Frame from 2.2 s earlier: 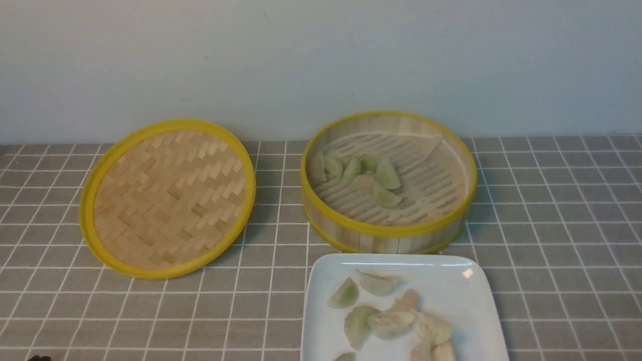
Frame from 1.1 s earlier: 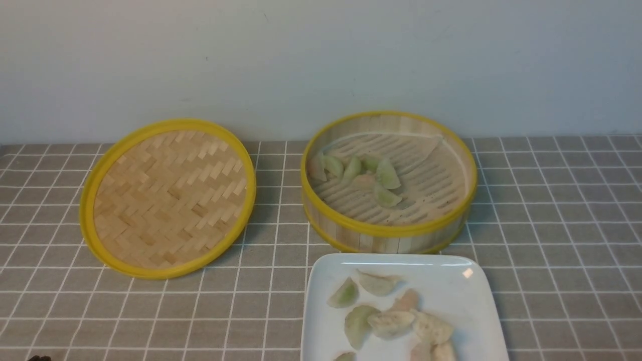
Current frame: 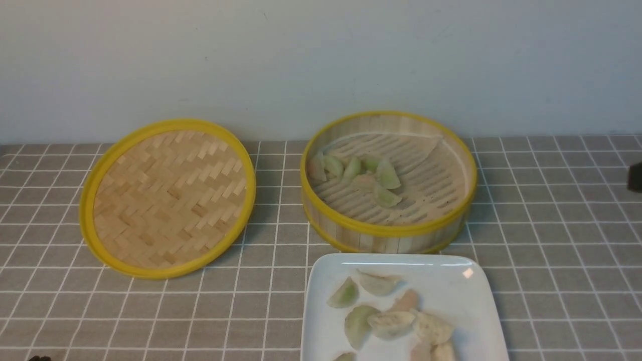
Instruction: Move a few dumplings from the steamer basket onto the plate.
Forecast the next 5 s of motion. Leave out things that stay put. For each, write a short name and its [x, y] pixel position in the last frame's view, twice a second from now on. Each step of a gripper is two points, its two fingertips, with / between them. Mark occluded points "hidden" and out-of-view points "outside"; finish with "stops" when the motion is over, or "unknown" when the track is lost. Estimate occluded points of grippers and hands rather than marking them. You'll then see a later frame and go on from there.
small green dumpling: [386, 197] [386, 197] [386, 197] hidden hidden hidden [460, 293] stops
pale green dumpling: [387, 174] [387, 174] [387, 174] hidden hidden [389, 171] [389, 171] [389, 171] [390, 174] [401, 163] [442, 190]
robot's right gripper: outside [477, 161]/[480, 161] [390, 181]/[419, 172] [371, 201]/[397, 191] [384, 204]/[395, 199] [431, 206]/[444, 201] [433, 291]/[463, 282] [394, 166]/[430, 157] [378, 168]/[411, 164] [385, 176]/[401, 174] [426, 175]/[444, 171]

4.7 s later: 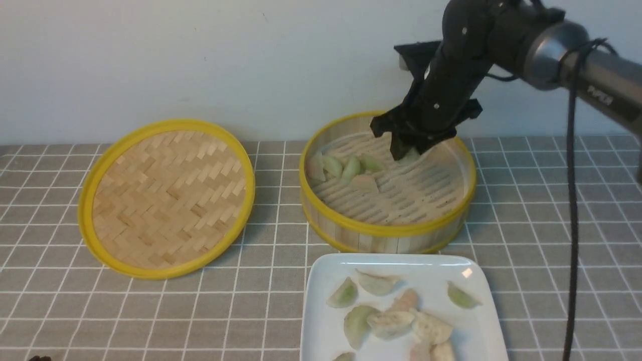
pale green dumpling: [408, 155] [446, 209] [454, 256] [462, 303] [467, 332] stops
robot's right gripper: [397, 150]/[414, 147] [442, 291]/[462, 282] [452, 326]/[487, 311] [495, 229]/[507, 225] outside outside outside outside outside outside outside

